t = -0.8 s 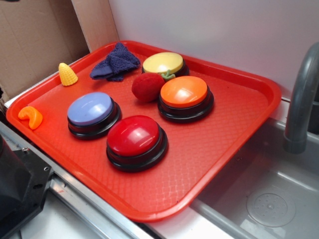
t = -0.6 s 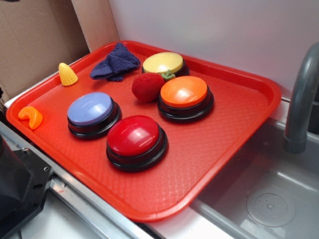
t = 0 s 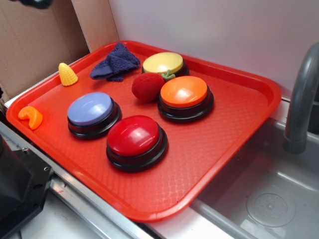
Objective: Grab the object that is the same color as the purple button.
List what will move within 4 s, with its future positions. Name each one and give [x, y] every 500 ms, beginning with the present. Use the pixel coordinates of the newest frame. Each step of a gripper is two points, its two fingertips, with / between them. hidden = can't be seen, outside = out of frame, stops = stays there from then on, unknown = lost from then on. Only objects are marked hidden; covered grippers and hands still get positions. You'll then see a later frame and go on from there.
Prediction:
dark purple cloth: [116, 64] [116, 64] [116, 64] [116, 64] [115, 63] [114, 61] [113, 60] [107, 48] [100, 28]
robot's right gripper: [21, 0]/[44, 6] [58, 12]/[83, 18] [85, 33]/[108, 38] [96, 52]/[117, 58] [97, 63]/[117, 68] [107, 68]/[121, 73] [107, 73]/[115, 75] [103, 66]/[110, 67] [96, 41]/[103, 42]

